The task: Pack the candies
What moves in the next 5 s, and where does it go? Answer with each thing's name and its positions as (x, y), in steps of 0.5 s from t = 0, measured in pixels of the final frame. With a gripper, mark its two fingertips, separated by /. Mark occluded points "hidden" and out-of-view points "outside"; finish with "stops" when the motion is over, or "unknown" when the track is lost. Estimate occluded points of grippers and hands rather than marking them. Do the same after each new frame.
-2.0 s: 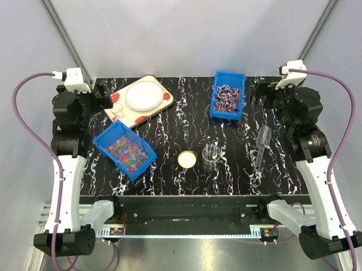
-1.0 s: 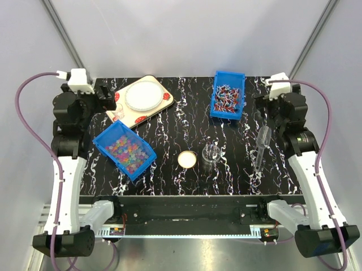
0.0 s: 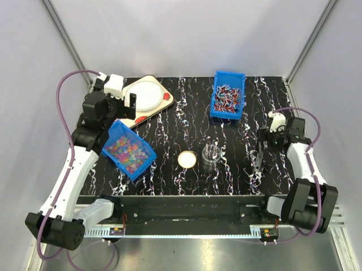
clear plastic scoop: (261, 147) (263, 148) (264, 148) (264, 147) (256, 146) (254, 150) (254, 147) (253, 146) (252, 143) (254, 142) (260, 128)
robot's left gripper: (113, 98)/(135, 103) (113, 98)/(135, 103) (114, 98)/(135, 104) (114, 99)/(135, 104) (114, 99)/(136, 104) (114, 99)/(136, 104) (114, 100)/(136, 105) (114, 100)/(136, 105) (114, 100)/(136, 105) (115, 100)/(137, 105) (134, 102)/(152, 112)
robot's right gripper: (256, 148)/(271, 146) (251, 151)/(265, 147) (258, 148)/(271, 144) (258, 154)/(268, 151) (263, 145)/(263, 145) (263, 141)/(272, 135) (257, 148)/(266, 142) (251, 155)/(261, 150) (253, 152)/(257, 150) (254, 151)/(258, 149) (263, 139)/(266, 137)

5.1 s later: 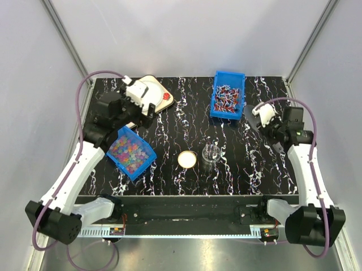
clear plastic scoop: (261, 125) (228, 117) (214, 119) (205, 120) (204, 120) (204, 120) (206, 125) (206, 124) (205, 124) (201, 126) (200, 126)
robot's left gripper: (139, 103)/(157, 113) (164, 94)/(176, 109) (179, 105)/(186, 114) (183, 108)/(188, 115) (185, 112)/(187, 114) (186, 114)/(186, 114) (189, 120)/(189, 120) (188, 118)/(188, 118) (187, 117)/(187, 117) (188, 118)/(188, 119) (188, 118)/(189, 120)
robot's right gripper: (263, 136)/(267, 133) (236, 123)/(238, 119) (218, 122)/(220, 117) (213, 121)/(215, 117) (212, 119)/(214, 114) (212, 123)/(213, 117) (209, 132)/(211, 122) (210, 126)/(212, 121) (209, 126)/(210, 121) (206, 129)/(207, 124) (205, 128)/(206, 124)

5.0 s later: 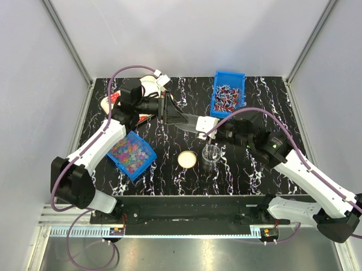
clear plastic scoop: (200, 126) (200, 125) (201, 125) (200, 125) (199, 124) (199, 126) (199, 129) (197, 133) (193, 138) (191, 141) (192, 143)
robot's left gripper: (188, 118)/(189, 121) (188, 120)/(188, 121) (188, 121)/(188, 121) (188, 121)/(188, 121) (187, 120)/(187, 120) (183, 114)/(186, 119) (164, 100)/(171, 106) (130, 95)/(147, 102) (103, 113)/(122, 120) (96, 124)/(113, 133) (102, 132)/(114, 140)
robot's right gripper: (205, 128)/(206, 124) (206, 128)/(207, 123) (206, 128)/(207, 124) (205, 129)/(207, 122) (204, 127)/(205, 122) (204, 130)/(205, 124) (205, 132)/(206, 127) (201, 140)/(202, 135) (197, 142)/(197, 138) (197, 145)/(198, 140) (198, 146)/(198, 141)

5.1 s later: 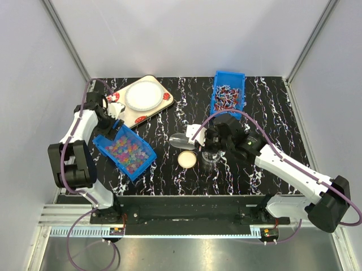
clear plastic scoop: (192, 143) (192, 143) (192, 143) (192, 143) (192, 143) (187, 137) (182, 133) (183, 129) (186, 127) (186, 129) (184, 130)
blue bin of colorful candies: (124, 150) (124, 150) (125, 150) (126, 149) (128, 149) (138, 137) (149, 128) (156, 130) (160, 133) (160, 140) (155, 146)
portion of colorful candies: (127, 153) (127, 153) (127, 153) (128, 153) (131, 152) (141, 140) (153, 131) (161, 136) (163, 138) (162, 143) (155, 148)
robot's left gripper: (102, 133)/(113, 139) (108, 133)/(114, 137) (108, 139)/(112, 141) (109, 142)/(111, 143) (111, 144)/(111, 144) (119, 132)/(119, 132) (134, 128)/(134, 128) (144, 137)/(144, 137) (147, 139)/(147, 139) (146, 147)/(146, 146) (137, 150)/(138, 150)
robot's right gripper: (198, 146)/(198, 141) (198, 146)/(198, 141) (197, 146)/(198, 141) (197, 146)/(198, 141) (198, 146)/(198, 141) (192, 136)/(193, 131) (189, 136)/(189, 131) (190, 133)/(190, 127) (192, 130)/(192, 125) (192, 132)/(193, 127) (190, 133)/(191, 128)

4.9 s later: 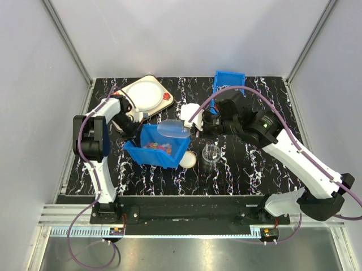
clear plastic scoop: (185, 130) (183, 131) (183, 132) (184, 130) (175, 133) (171, 134) (168, 135) (164, 136) (163, 136) (163, 137) (172, 134)
blue bin of colorful candies: (158, 146) (149, 147) (148, 146) (161, 132) (168, 132) (167, 131) (166, 130) stops
portion of colorful candies: (158, 148) (148, 147) (147, 146) (161, 134) (169, 138) (168, 138) (166, 139) hidden hidden (156, 139) (163, 135)
robot's left gripper: (140, 150)/(140, 150) (129, 144)/(129, 145) (128, 141)/(128, 141) (145, 132)/(145, 132) (153, 136)/(154, 136) (151, 134)/(151, 134) (150, 135)/(150, 135) (145, 133)/(146, 133) (145, 135)/(145, 135) (145, 137)/(146, 137) (147, 133)/(147, 133)
robot's right gripper: (191, 133)/(192, 128) (190, 134)/(190, 129) (190, 135)/(190, 130) (193, 132)/(194, 127) (199, 126)/(198, 121) (198, 126)/(197, 122) (191, 126)/(190, 122) (188, 133)/(187, 129) (175, 138)/(174, 134) (173, 141)/(173, 137) (175, 135)/(176, 131)

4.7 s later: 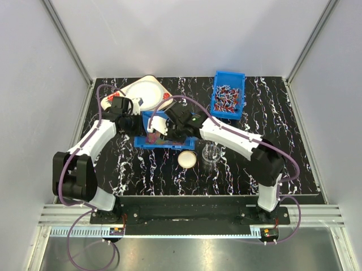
clear plastic scoop: (165, 137) (179, 131) (193, 126) (210, 131) (229, 144) (234, 152) (238, 156) (235, 155) (234, 154) (232, 154) (228, 152)
portion of colorful candies: (156, 139) (169, 131) (182, 124) (199, 127) (217, 140) (223, 149) (227, 154) (223, 156) (219, 155) (214, 155) (211, 156)
robot's right gripper: (174, 140)/(174, 136) (177, 131)/(178, 127) (192, 126)/(193, 122) (219, 134)/(221, 130) (231, 149)/(233, 145) (237, 156)/(239, 152) (241, 159)/(242, 155) (240, 159)/(241, 155) (241, 157)/(242, 153) (241, 154)/(242, 150) (240, 151)/(241, 147)

